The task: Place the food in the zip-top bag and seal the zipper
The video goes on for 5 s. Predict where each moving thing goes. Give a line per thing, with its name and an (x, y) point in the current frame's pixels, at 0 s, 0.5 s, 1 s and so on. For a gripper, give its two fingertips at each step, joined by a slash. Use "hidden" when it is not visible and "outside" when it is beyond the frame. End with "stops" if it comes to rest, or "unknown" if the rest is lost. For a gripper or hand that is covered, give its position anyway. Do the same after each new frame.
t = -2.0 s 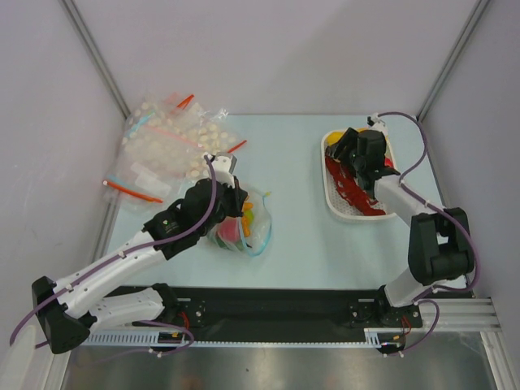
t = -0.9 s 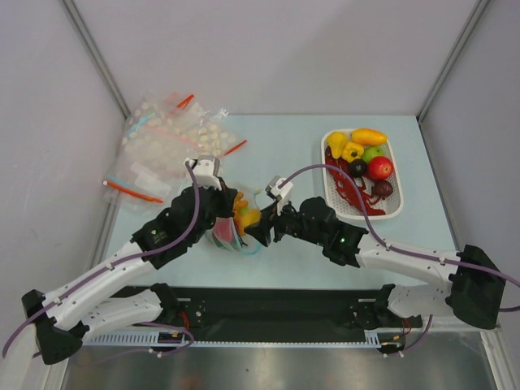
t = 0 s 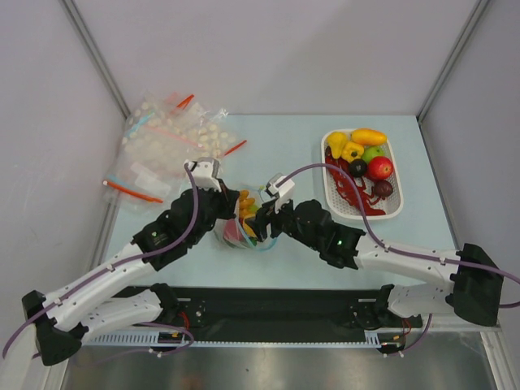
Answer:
clear zip-top bag with blue zipper: (246, 217) (230, 214) (226, 213) (227, 212) (251, 210) (259, 215) (260, 217) (265, 216) (268, 215) (270, 215) (274, 216)
round yellow-orange fruit: (252, 226) (240, 218) (237, 217) (236, 219) (257, 218) (259, 219) (261, 221) (269, 220) (272, 219) (274, 218) (276, 218)
robot's left gripper: (238, 192)/(238, 192) (213, 186)/(213, 186) (210, 186)/(210, 186) (211, 187)/(211, 187) (234, 187)/(234, 187) (255, 193)/(255, 193) (256, 196)/(268, 201) (258, 199)/(278, 209) (262, 198)/(282, 210) (263, 201)/(283, 214) (273, 207)/(273, 207)
robot's right gripper: (246, 219)/(262, 205) (253, 210)/(268, 201) (252, 216)/(265, 209) (257, 212)/(257, 212) (266, 204)/(266, 204) (266, 204)/(266, 204) (267, 203)/(267, 203) (274, 199)/(274, 199) (272, 198)/(273, 197) (267, 199)/(275, 195) (269, 199)/(276, 194)

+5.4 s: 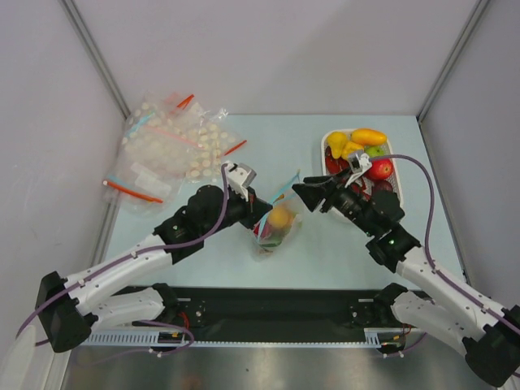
clear zip-top bag with blue zipper: (277, 218) (259, 246) (262, 231) (263, 227) (259, 224) (259, 224) (260, 228) (262, 227) (262, 233) (262, 239) (262, 240)
round yellow-orange fruit: (279, 217) (255, 243) (266, 234) (266, 230) (261, 225) (259, 226) (259, 230) (258, 231) (261, 236) (263, 241) (263, 242)
robot's left gripper: (272, 206)/(272, 206) (264, 203)/(264, 203) (260, 199)/(260, 199) (255, 194)/(255, 194) (253, 194)/(253, 194) (252, 194)/(252, 194) (250, 193)/(267, 203) (255, 192)/(273, 212) (266, 202)/(279, 223) (277, 212)/(285, 231) (284, 219)/(287, 226)
robot's right gripper: (294, 185)/(304, 179) (308, 191)/(321, 179) (278, 236)/(282, 221) (278, 233)/(284, 215) (282, 225)/(289, 208) (281, 225)/(284, 218) (281, 224)/(281, 224) (282, 219)/(282, 219) (279, 228)/(279, 228) (277, 235)/(277, 235) (278, 234)/(278, 234)

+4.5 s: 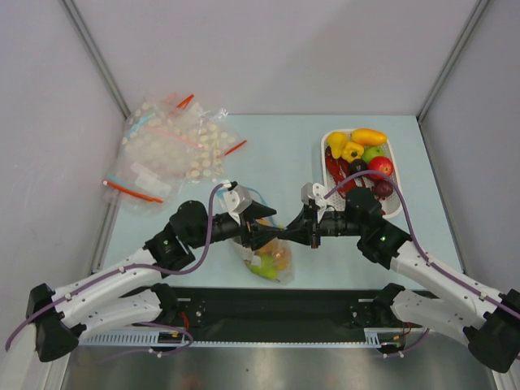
clear zip-top bag with blue zipper: (262, 239) (262, 240) (263, 240) (265, 241) (268, 243) (271, 245) (284, 240) (307, 229) (326, 222) (326, 220) (344, 216)
round yellow-orange fruit: (263, 241) (263, 242) (263, 241) (263, 241) (264, 240) (266, 238) (273, 240) (298, 228) (321, 218) (320, 215) (342, 209)
robot's left gripper: (277, 213)/(285, 230) (285, 219)/(287, 226) (285, 220)/(287, 225) (286, 220)/(288, 227) (285, 223)/(286, 224) (286, 223)/(286, 223) (285, 219)/(285, 220) (284, 218)/(284, 219) (284, 219)/(284, 219) (282, 214)/(282, 214) (259, 193)/(282, 212)
robot's right gripper: (277, 235)/(277, 235) (278, 234)/(278, 234) (280, 231)/(280, 231) (281, 227)/(281, 227) (282, 227)/(282, 227) (291, 222)/(291, 222) (306, 209)/(306, 209) (338, 185)/(338, 185) (367, 184)/(367, 184) (368, 185)/(368, 185) (379, 182)/(400, 201)

